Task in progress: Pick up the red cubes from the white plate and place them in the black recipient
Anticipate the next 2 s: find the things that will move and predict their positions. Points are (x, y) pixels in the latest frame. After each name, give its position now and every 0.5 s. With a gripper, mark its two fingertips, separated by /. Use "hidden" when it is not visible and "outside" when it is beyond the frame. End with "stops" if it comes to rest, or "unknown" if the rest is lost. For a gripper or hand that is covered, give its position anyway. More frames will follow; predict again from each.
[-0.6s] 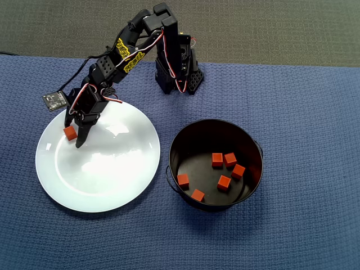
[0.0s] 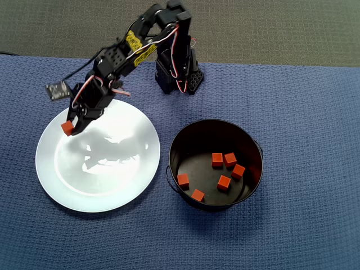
red cube: (68, 128) (141, 142) (206, 166) (215, 178) (215, 178)
gripper: (67, 128)/(68, 130) (120, 132)/(120, 133) (210, 153)/(213, 159) (176, 125)/(176, 132) (167, 124)/(166, 128)

